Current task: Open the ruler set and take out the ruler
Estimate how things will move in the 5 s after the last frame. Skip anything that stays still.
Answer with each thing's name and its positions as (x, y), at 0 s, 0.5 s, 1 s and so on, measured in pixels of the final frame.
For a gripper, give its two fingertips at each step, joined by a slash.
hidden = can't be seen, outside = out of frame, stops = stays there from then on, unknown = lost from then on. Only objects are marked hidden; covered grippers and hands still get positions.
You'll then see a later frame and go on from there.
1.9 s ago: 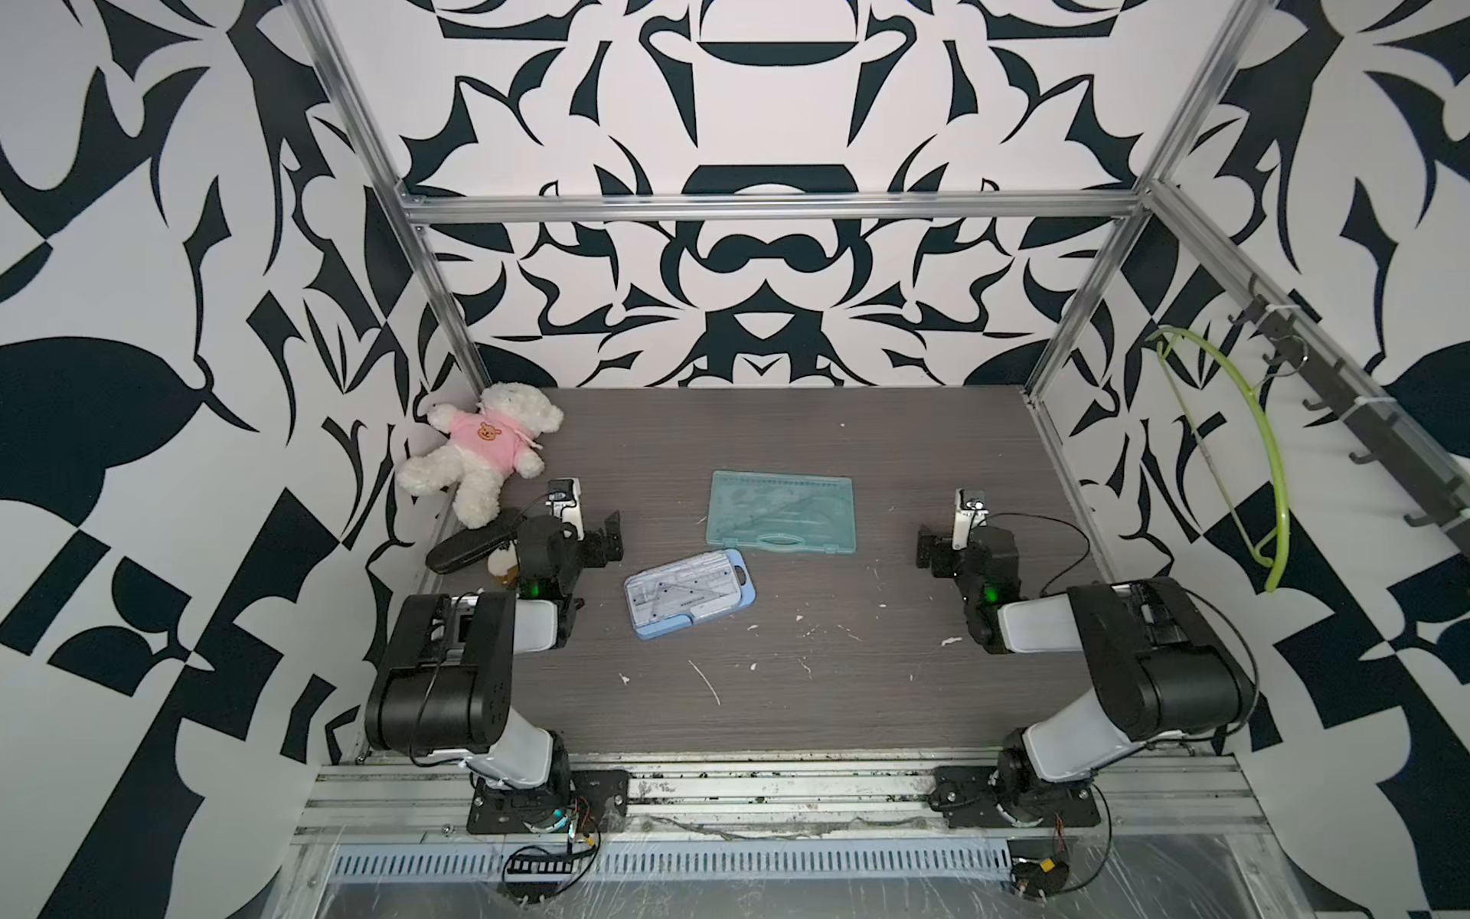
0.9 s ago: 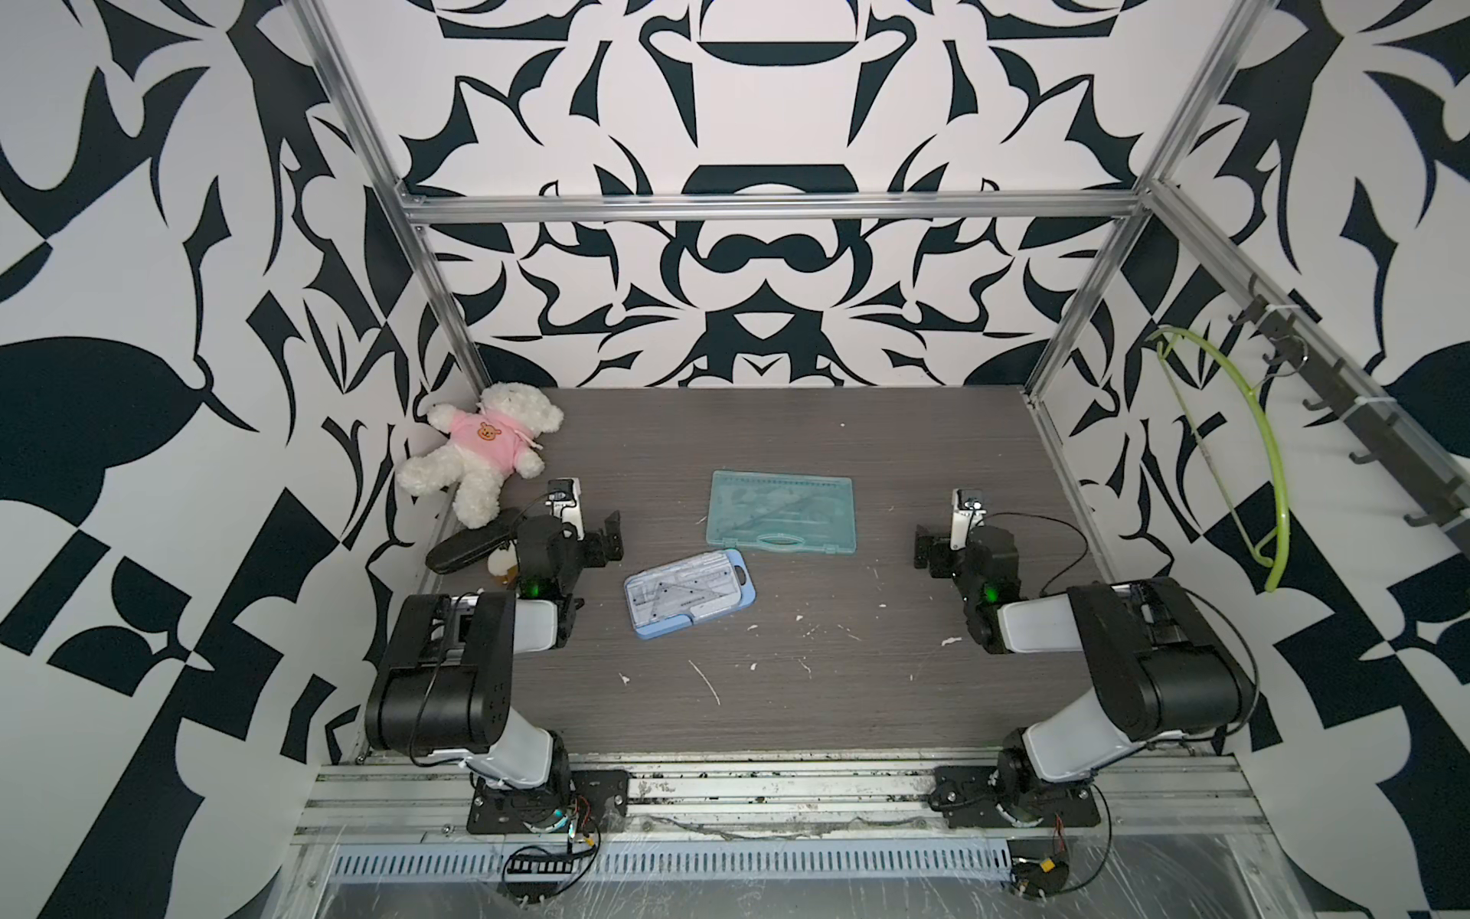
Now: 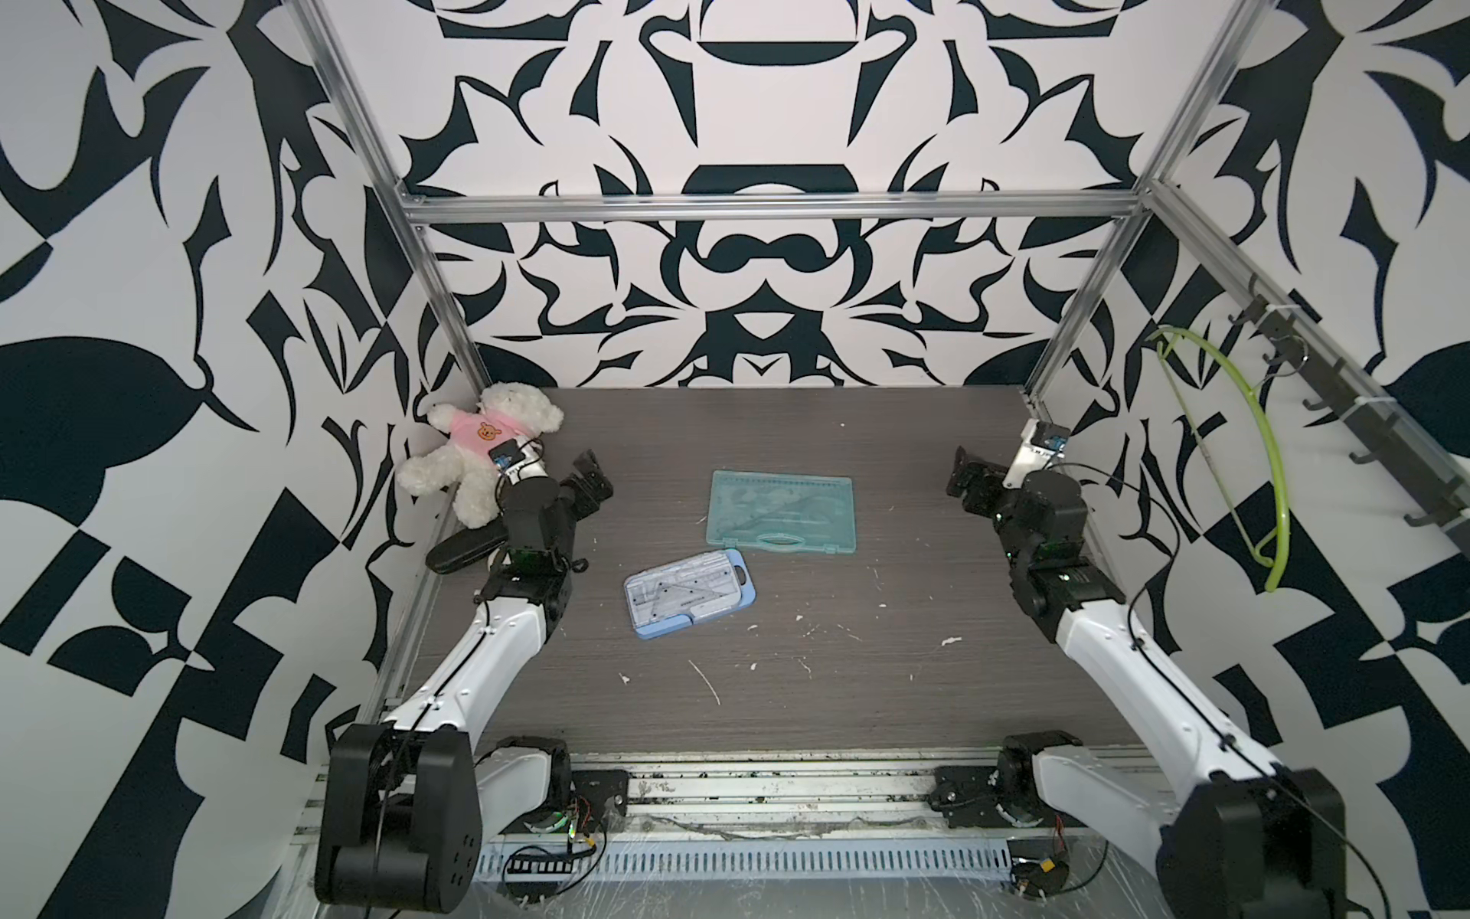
teal translucent plastic case: (781, 512) (781, 512) (781, 512) (781, 512) (781, 512) (781, 512) (781, 512) (780, 508) (789, 475) (812, 477) (809, 493)
robot's left gripper: (538, 481)/(589, 453) (656, 493)/(705, 478) (734, 483)/(791, 498) (729, 481)/(776, 509) (779, 526)/(796, 562) (787, 550)/(798, 575) (784, 543)/(794, 568) (789, 544)/(792, 552) (811, 516)/(814, 521) (837, 496)/(841, 499) (840, 493)/(843, 493)
robot's right gripper: (959, 449)/(1014, 465) (940, 499)/(983, 515) (896, 539)/(938, 547) (870, 553)/(909, 558) (879, 538)/(918, 545) (888, 532)/(928, 540) (888, 533)/(928, 542) (889, 533)/(929, 542) (893, 535)/(933, 544) (912, 516)/(947, 527) (902, 488)/(917, 503)

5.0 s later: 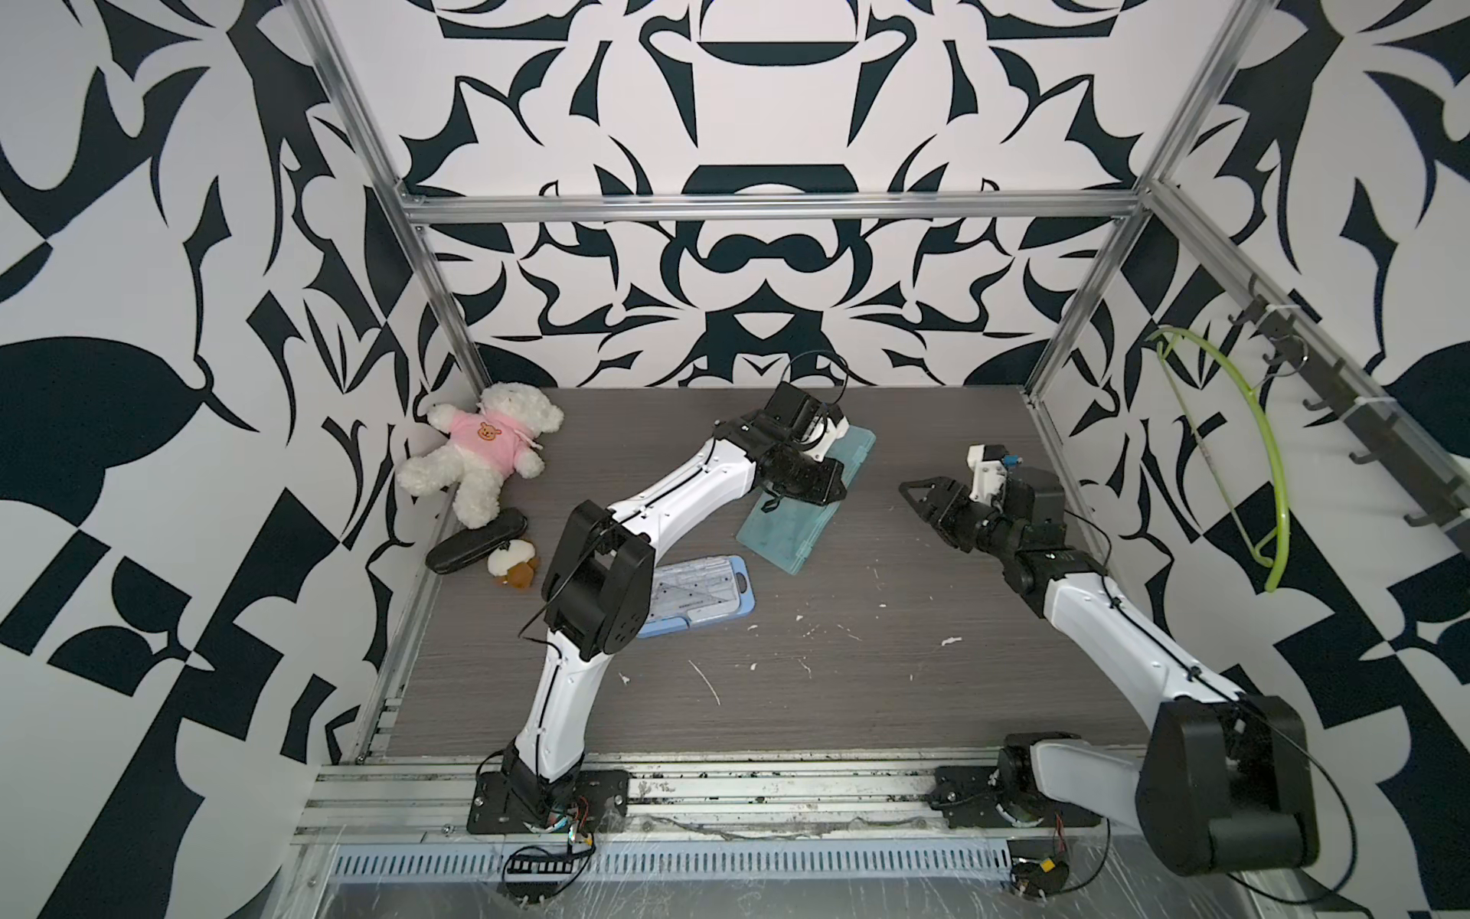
robot's right gripper: (900, 487)/(914, 502) (889, 460)/(896, 470) (875, 458)/(882, 467) (875, 460)/(878, 464) (877, 459)/(881, 465) stops

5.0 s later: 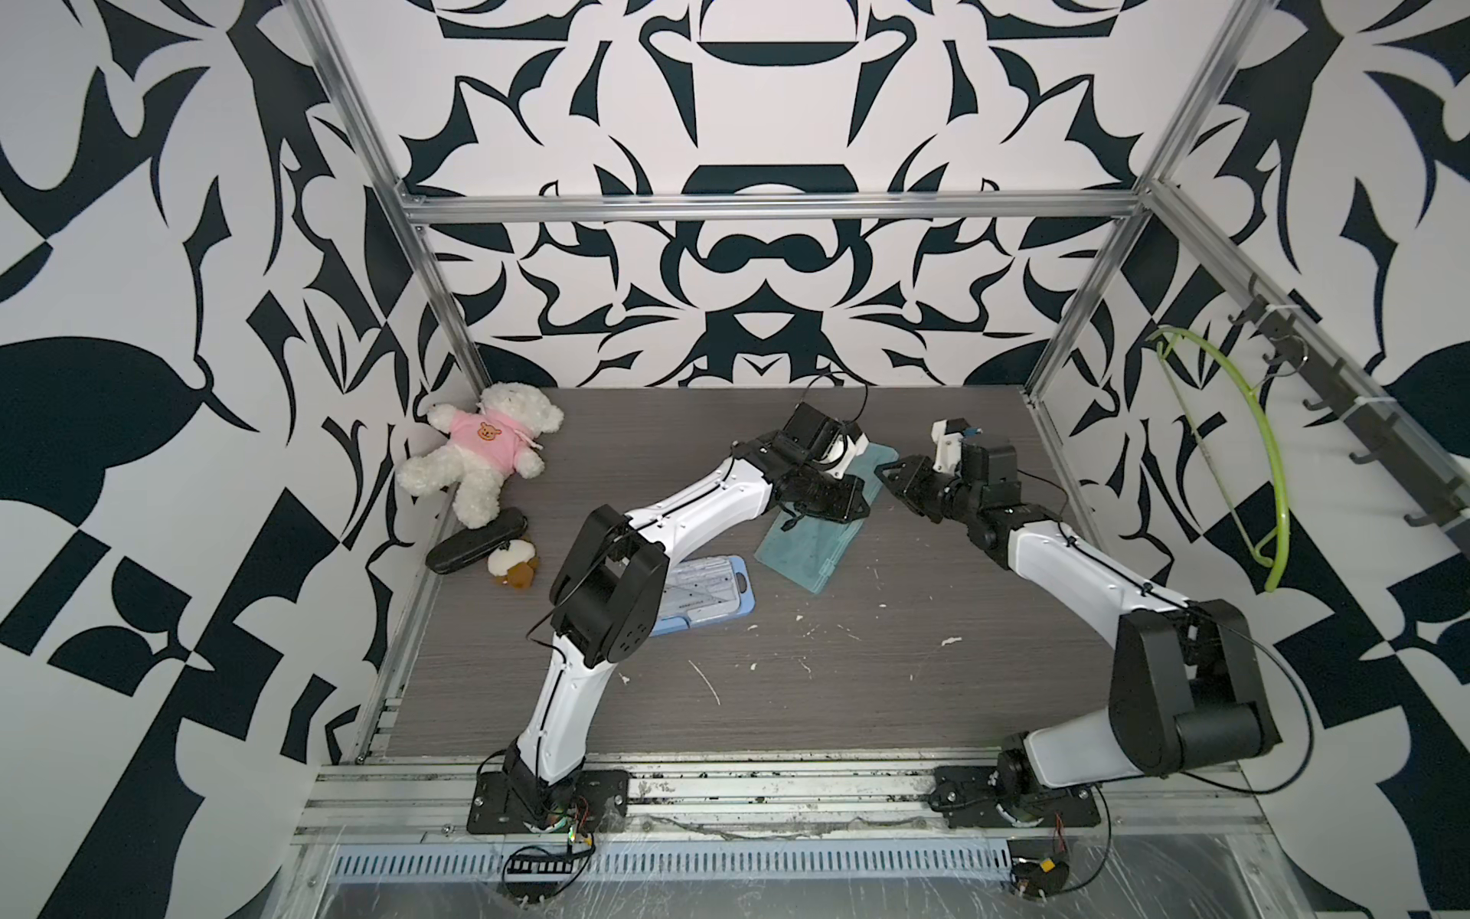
robot's right gripper: (875, 469)/(883, 476) (878, 471)/(881, 475) (887, 475)/(892, 479) (892, 465)/(900, 472) (907, 472)/(919, 483) (889, 484)/(900, 498) (883, 479)/(890, 489) (883, 476)/(887, 482) (881, 476)/(885, 483) (881, 478)/(884, 483) (890, 485)/(893, 489)

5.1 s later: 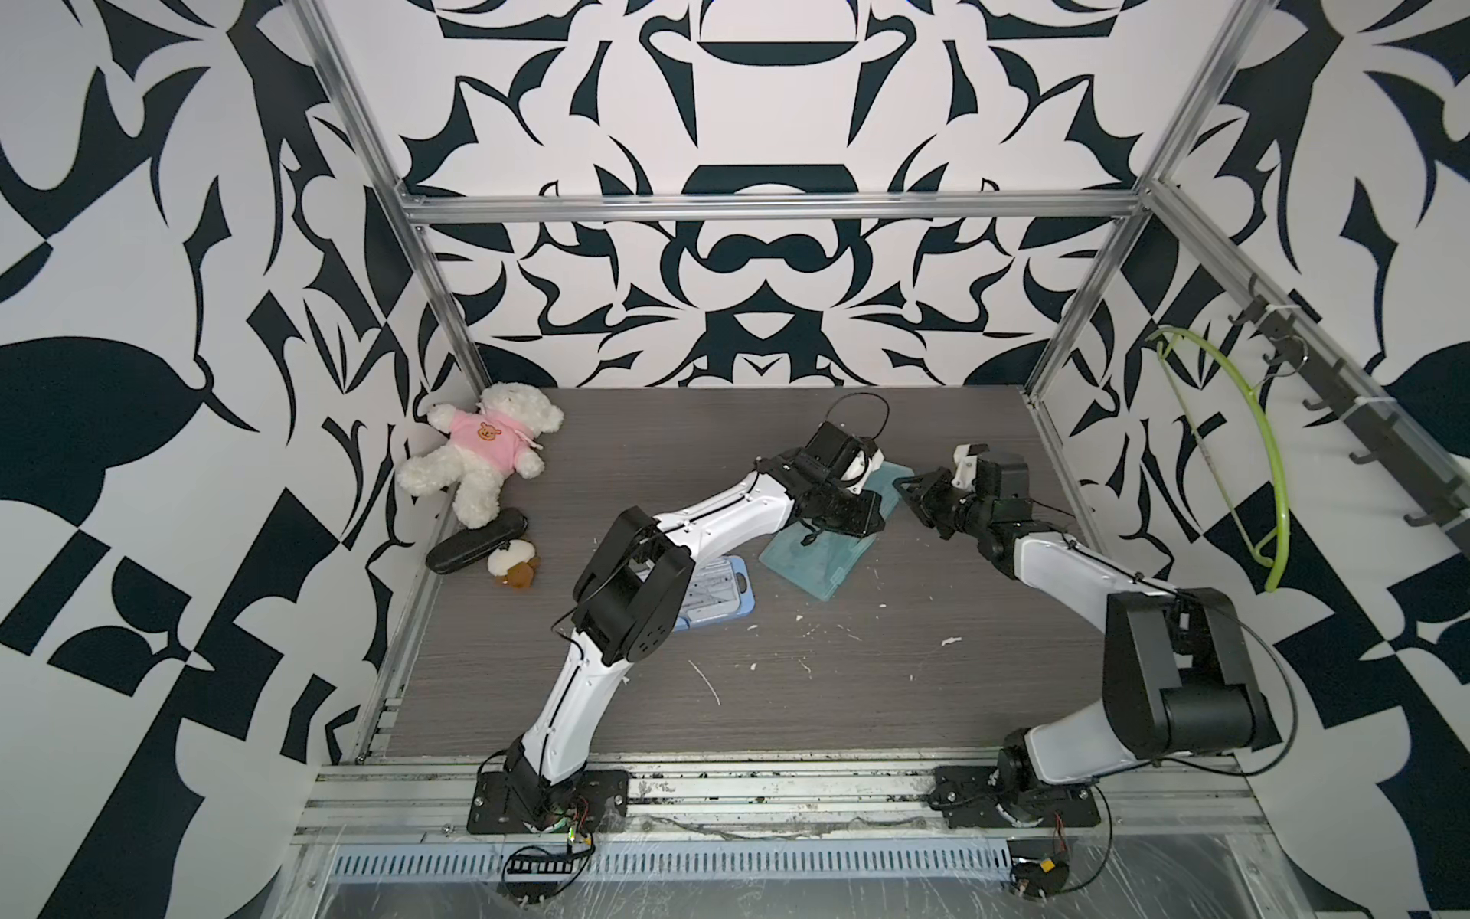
robot's right gripper: (893, 483)/(896, 488) (904, 477)/(906, 483) (923, 449)/(923, 450) (930, 463)/(934, 471) (893, 530)/(903, 545) (857, 538)/(866, 551) (853, 540)/(863, 553) (848, 544)/(855, 553) (851, 546)/(856, 553) (856, 531)/(860, 538) (858, 549)/(868, 565)

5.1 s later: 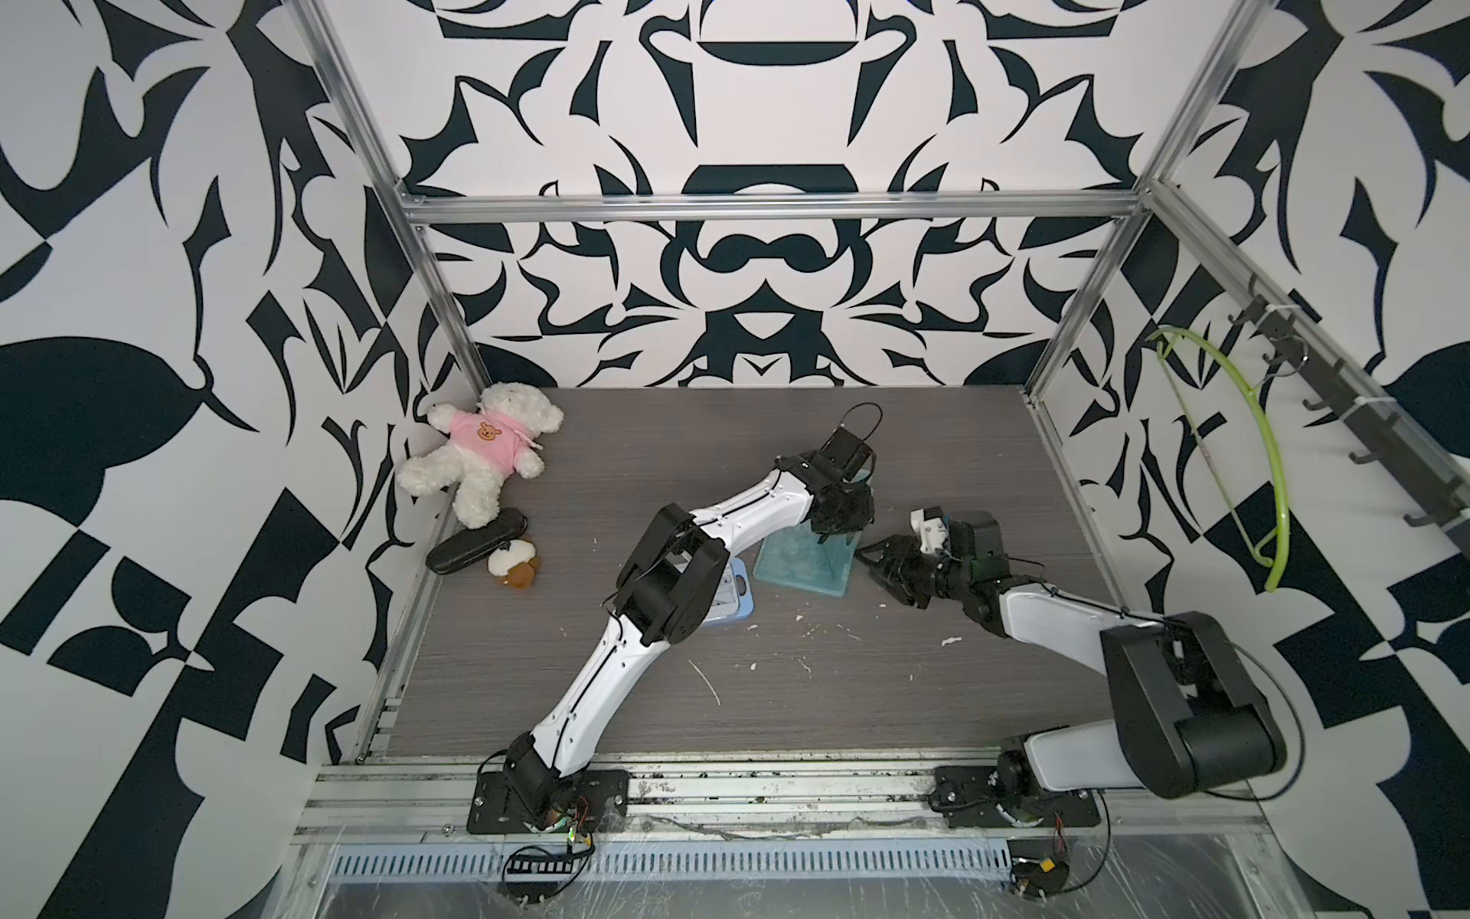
teal translucent plastic case: (813, 533) (813, 531) (813, 529) (822, 528) (839, 524) (856, 528) (859, 531) (788, 522) (794, 524) (801, 530) (804, 531)
robot's left gripper: (861, 522)/(864, 522) (863, 519)/(866, 519) (863, 520)/(866, 520) (869, 518)/(873, 517) (885, 513)/(889, 512) (899, 510)/(903, 509) (901, 511)/(905, 510) (831, 519)/(834, 518) (843, 513)/(847, 513) (848, 520)/(858, 518) (850, 527)/(857, 526)
robot's right gripper: (855, 555)/(866, 571) (840, 558)/(849, 573) (840, 561)/(842, 566) (848, 560)/(852, 565) (869, 551)/(873, 557) (890, 550)/(894, 556) (894, 552)/(898, 557) (922, 513)/(928, 522) (916, 539)/(925, 552) stops

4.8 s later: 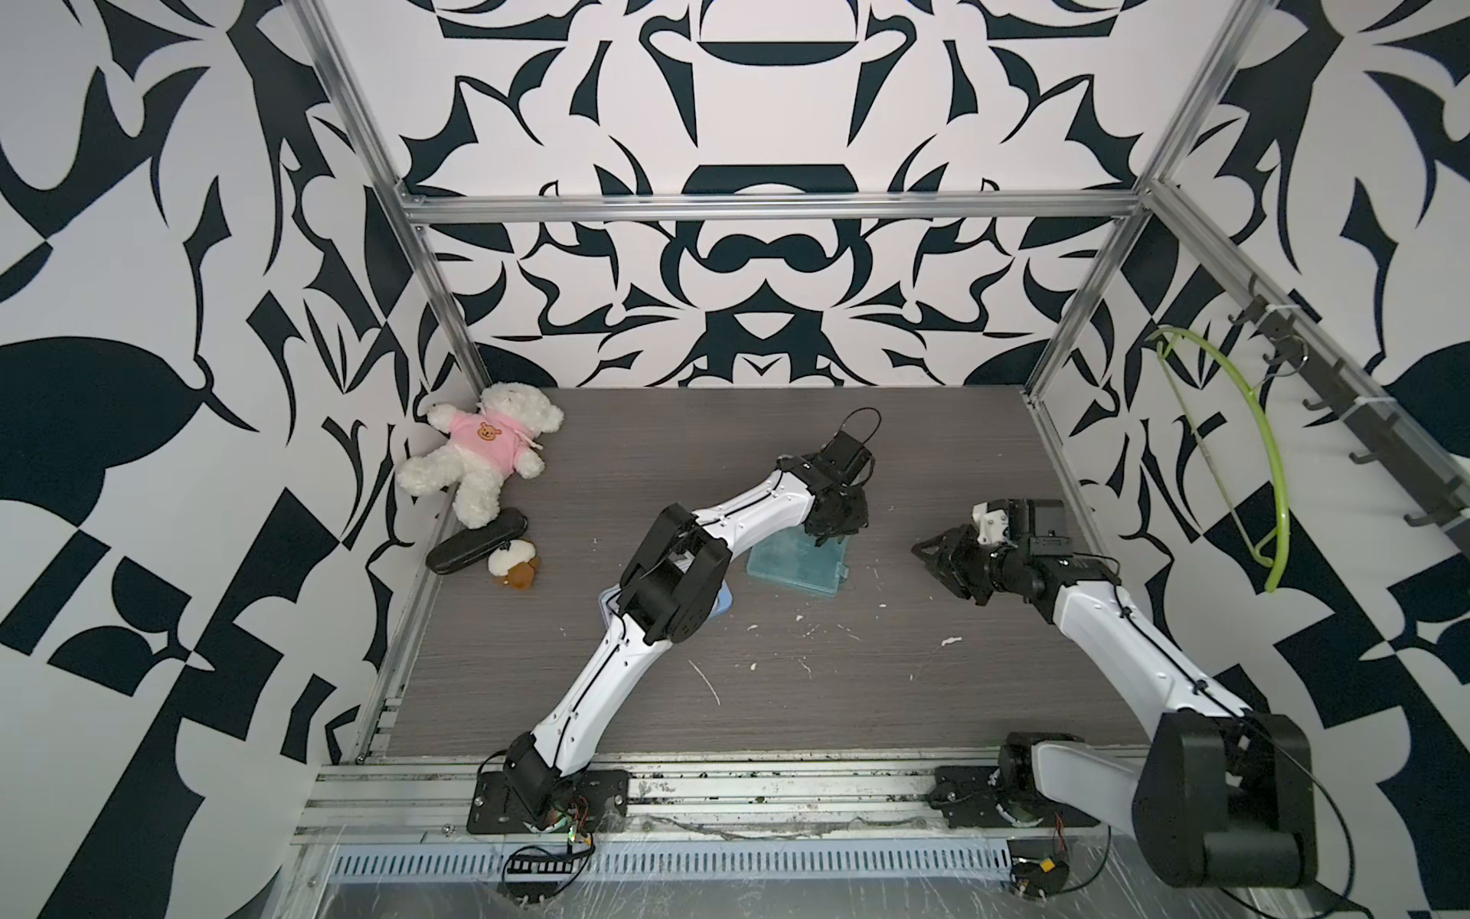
robot's left gripper: (849, 527)/(857, 526) (854, 531)/(860, 530) (857, 525)/(866, 525) (855, 521)/(864, 520) (857, 529)/(871, 530) (858, 532)/(864, 533) (860, 533)/(862, 533) (855, 523)/(870, 525) (755, 462)/(794, 456) (743, 496)/(780, 486) (741, 511)/(776, 501)
robot's right gripper: (913, 549)/(922, 562) (913, 553)/(922, 566) (912, 553)/(921, 566) (911, 554)/(921, 568) (911, 555)/(920, 568) (910, 556)/(919, 570) (910, 558)/(919, 571) (899, 534)/(908, 553) (882, 492)/(889, 514) (864, 483)/(872, 504) (863, 478)/(869, 499)

